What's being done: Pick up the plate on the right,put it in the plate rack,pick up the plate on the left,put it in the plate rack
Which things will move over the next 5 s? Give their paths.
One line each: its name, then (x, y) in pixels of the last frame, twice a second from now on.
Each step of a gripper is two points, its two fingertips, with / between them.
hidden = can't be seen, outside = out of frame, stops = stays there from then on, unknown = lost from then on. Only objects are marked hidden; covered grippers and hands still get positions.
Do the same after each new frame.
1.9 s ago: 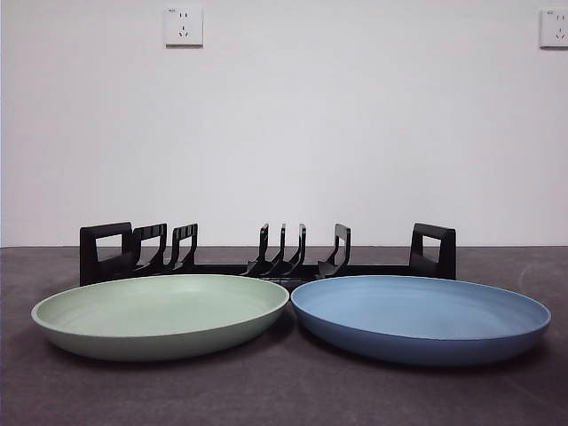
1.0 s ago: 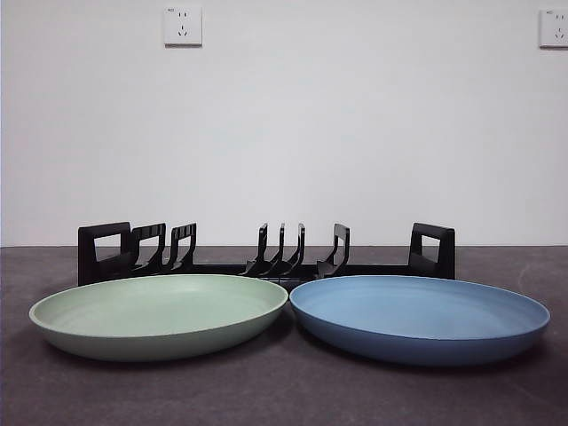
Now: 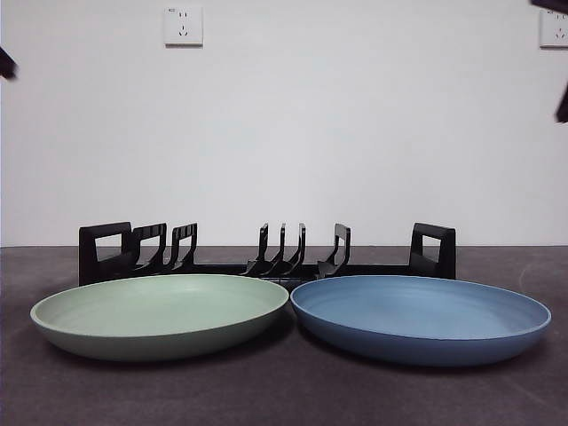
blue plate: (421, 319) (421, 319) (421, 320) (423, 317) (438, 240) (416, 202) (381, 188) (353, 164) (235, 98) (189, 78) (170, 121)
left gripper: (14, 75)/(0, 92) (77, 136)/(55, 152) (160, 58)/(123, 81) (181, 57)/(148, 74) (240, 48)/(219, 61) (300, 165)/(287, 163) (335, 225)/(326, 213) (357, 170)/(348, 155) (264, 71)/(253, 60) (208, 35)/(197, 29) (179, 72)/(167, 68)
right gripper: (558, 120)/(566, 135) (486, 194)/(525, 210) (486, 281)/(526, 295) (505, 310)/(515, 310) (529, 229)/(538, 230) (506, 193)/(515, 195) (483, 159)/(497, 179) (437, 70)/(482, 116) (443, 10)/(500, 53) (449, 7)/(507, 48) (450, 7)/(508, 49)

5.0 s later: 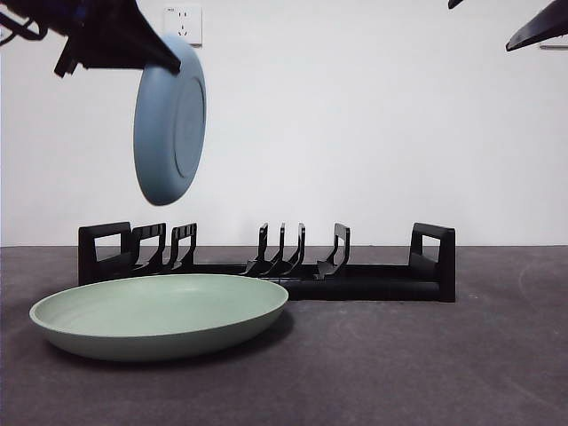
blue plate: (169, 120) (173, 142) (171, 173) (169, 194) stops
green plate: (161, 317) (161, 317) (161, 317) (161, 317) (161, 317) (161, 317) (163, 316) (173, 313) (226, 225) (280, 148) (306, 124)
left gripper: (178, 71)/(167, 67) (183, 94)/(171, 91) (184, 124)/(173, 121) (189, 138)/(165, 153) (184, 62)/(155, 89) outside outside outside outside (348, 148)/(334, 130) (345, 168)/(331, 151)
right gripper: (450, 7)/(508, 49) (454, 11)/(513, 50) (456, 12)/(515, 51) (456, 14)/(515, 52) (395, 53)/(448, 101) (295, 209)/(342, 243) (276, 290)/(311, 311) (298, 299)/(312, 305) (347, 221)/(354, 221) (394, 147)/(402, 148) (421, 117)/(431, 119)

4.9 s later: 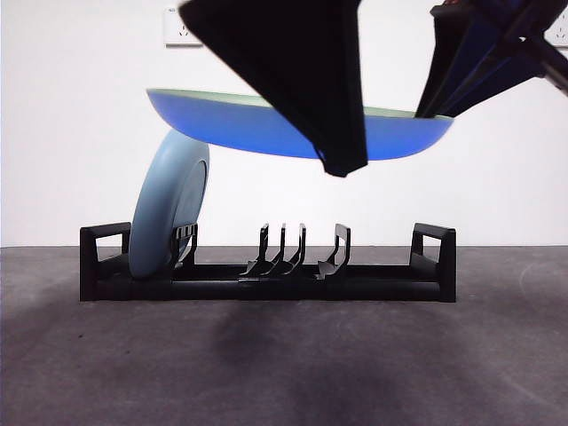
green plate: (299, 124) (324, 124) (357, 122) (379, 100) (350, 54) (335, 77) (329, 133) (327, 162) (328, 193) (334, 203) (335, 203)
left gripper: (346, 173)/(331, 156) (342, 155)/(331, 138) (367, 132)/(358, 115) (408, 76)/(398, 64) (373, 7)/(362, 6) (347, 18)/(334, 17) (343, 77)/(330, 78) (344, 111)/(332, 112) (348, 144)/(337, 146) (361, 125)/(331, 144) outside
right gripper: (415, 122)/(424, 123) (435, 105)/(447, 108) (452, 60)/(482, 78) (459, 5)/(516, 43) outside outside outside outside outside outside (534, 2)/(551, 8)

